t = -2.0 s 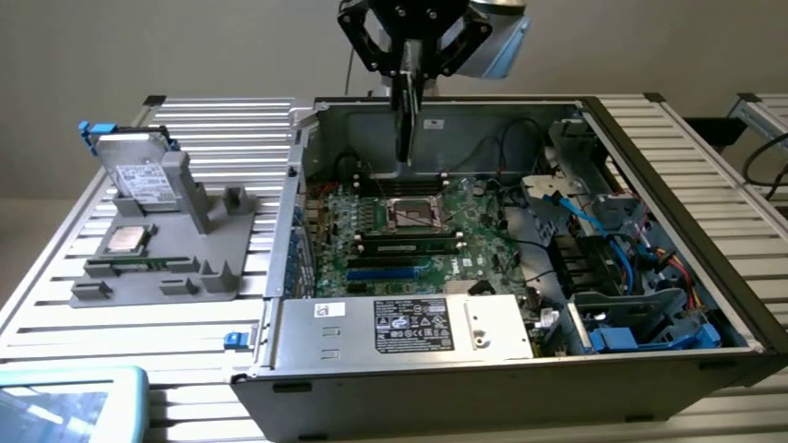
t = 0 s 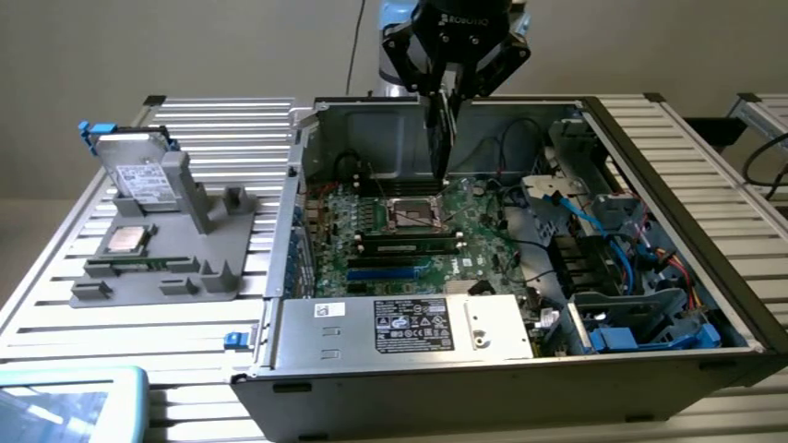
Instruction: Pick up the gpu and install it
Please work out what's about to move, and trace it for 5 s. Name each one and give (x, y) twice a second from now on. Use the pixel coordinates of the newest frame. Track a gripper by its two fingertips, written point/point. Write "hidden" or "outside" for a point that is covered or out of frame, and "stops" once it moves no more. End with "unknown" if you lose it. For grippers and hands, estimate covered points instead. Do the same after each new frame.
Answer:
gripper: (446, 123)/(430, 122) (446, 123)/(430, 122) (446, 125)/(430, 124) (446, 128)/(430, 128) (444, 130)/(429, 131) (443, 133)/(427, 134) (441, 134)/(427, 137) (440, 136)/(426, 139) stops

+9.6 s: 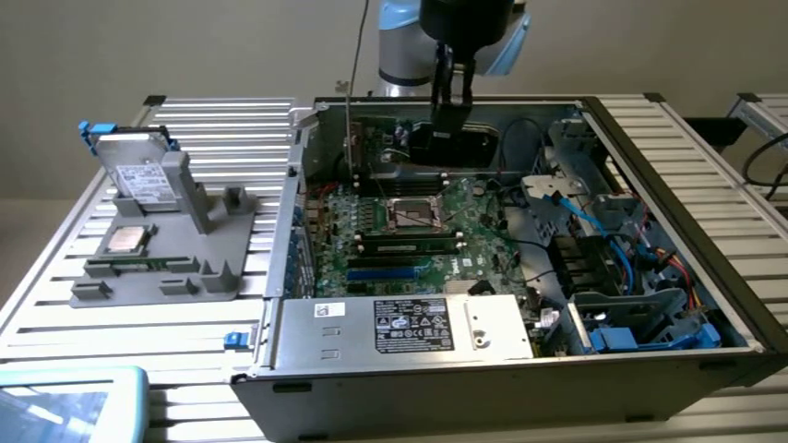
graphics card: (422, 143) (421, 145) (419, 146) (419, 146) (416, 149) (414, 151) (414, 153) (414, 153) (414, 153) (412, 157) (410, 162)
gripper: (436, 138)/(436, 148) (435, 139)/(436, 150) (433, 140)/(436, 151) (433, 140)/(436, 151) (428, 141)/(431, 152) (428, 144)/(430, 154) (428, 147)/(430, 157) (428, 147)/(430, 157) (428, 147)/(430, 157) (427, 150)/(430, 160) (425, 156)/(427, 166)

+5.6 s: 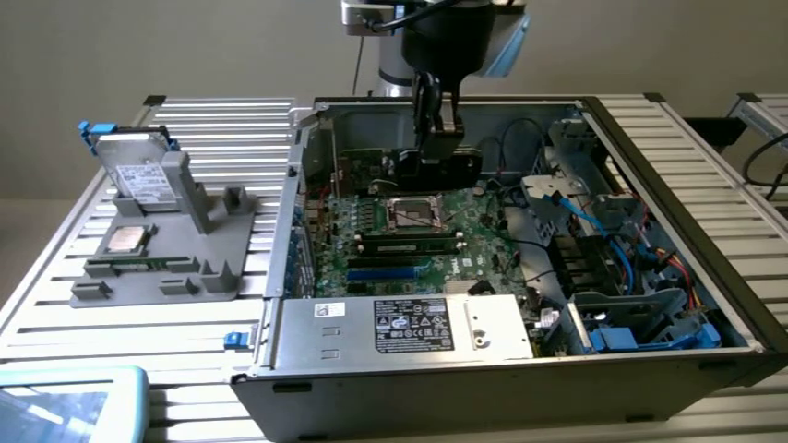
graphics card: (408, 170) (405, 175) (403, 180) (401, 186) (399, 195) (396, 205) (393, 214) (391, 220) (390, 227) (388, 234) (387, 237)
gripper: (422, 163)/(424, 173) (420, 169)/(422, 179) (418, 175)/(420, 185) (417, 181)/(419, 191) (415, 186)/(416, 196) (412, 199)/(413, 210) (408, 209)/(409, 219) (405, 214)/(406, 225) (405, 220)/(405, 231) (404, 226)/(404, 237) (403, 233)/(404, 244)

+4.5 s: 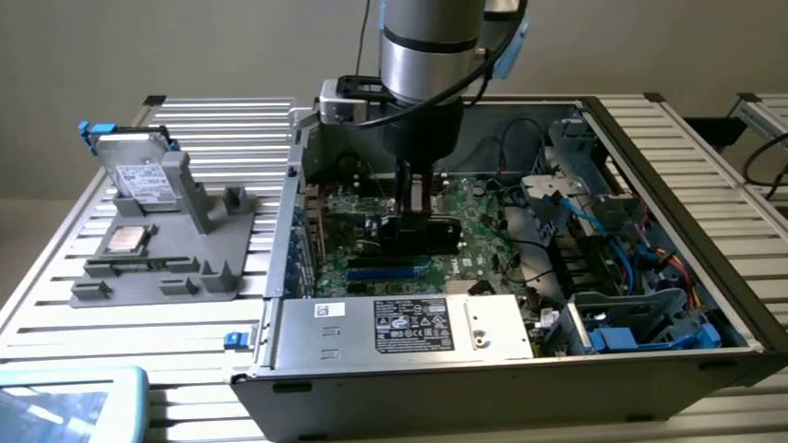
graphics card: (388, 234) (387, 237) (387, 239) (386, 239) (385, 241) (382, 245) (379, 247) (376, 248) (374, 249) stops
gripper: (404, 226)/(404, 237) (403, 233)/(404, 244) (403, 234)/(403, 245) (401, 235)/(402, 246) (402, 235)/(403, 246) (401, 239)/(401, 250) (396, 242)/(397, 253) (395, 242)/(396, 253) (393, 245)/(393, 256) stops

